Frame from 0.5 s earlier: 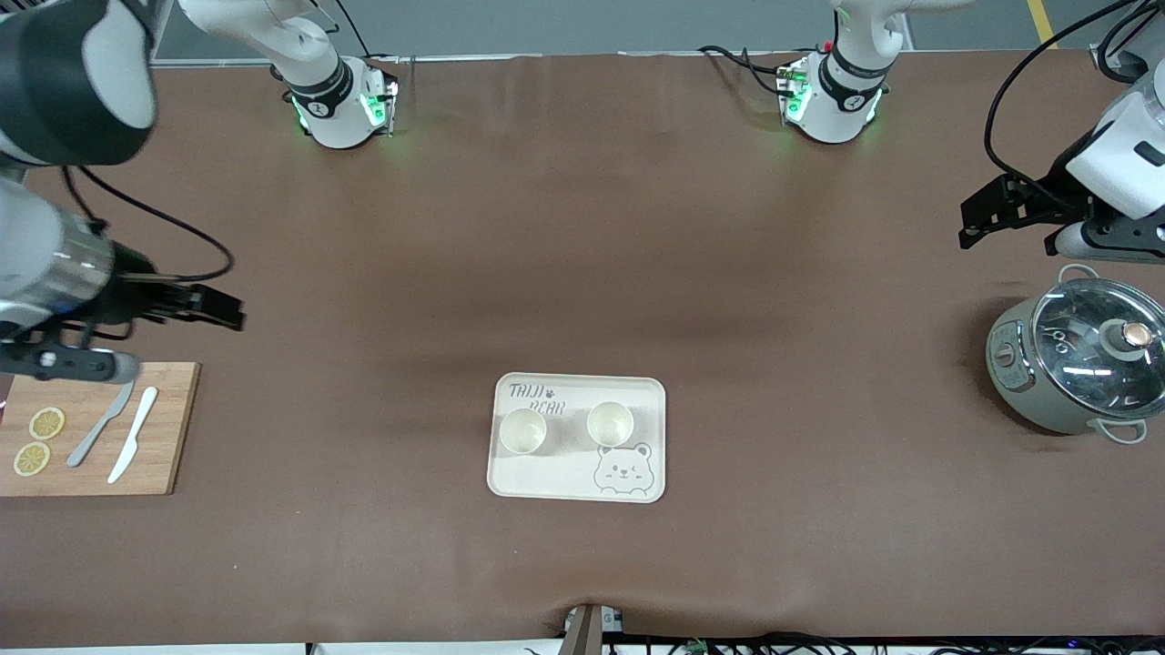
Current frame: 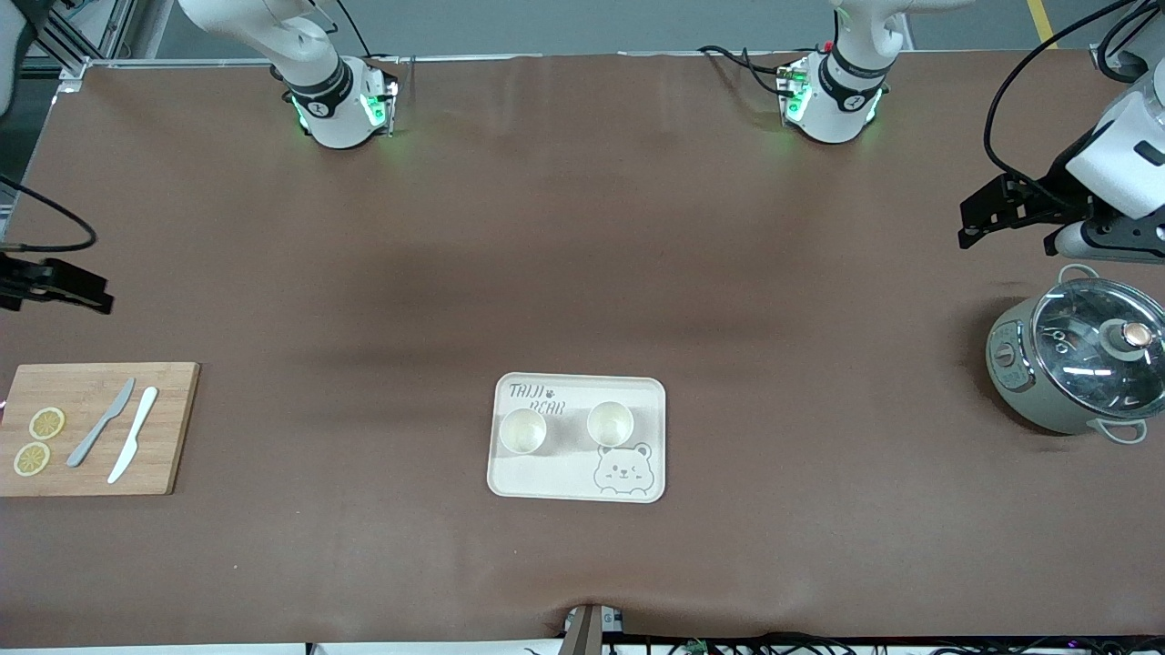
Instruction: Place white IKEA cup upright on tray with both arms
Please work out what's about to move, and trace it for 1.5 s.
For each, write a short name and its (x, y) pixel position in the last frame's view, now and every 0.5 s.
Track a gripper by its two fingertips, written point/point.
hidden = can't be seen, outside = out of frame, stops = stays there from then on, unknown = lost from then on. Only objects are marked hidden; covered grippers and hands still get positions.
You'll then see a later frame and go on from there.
robot's right gripper: (18, 298)/(102, 301) outside/(62, 306) outside/(42, 254) outside/(38, 228)

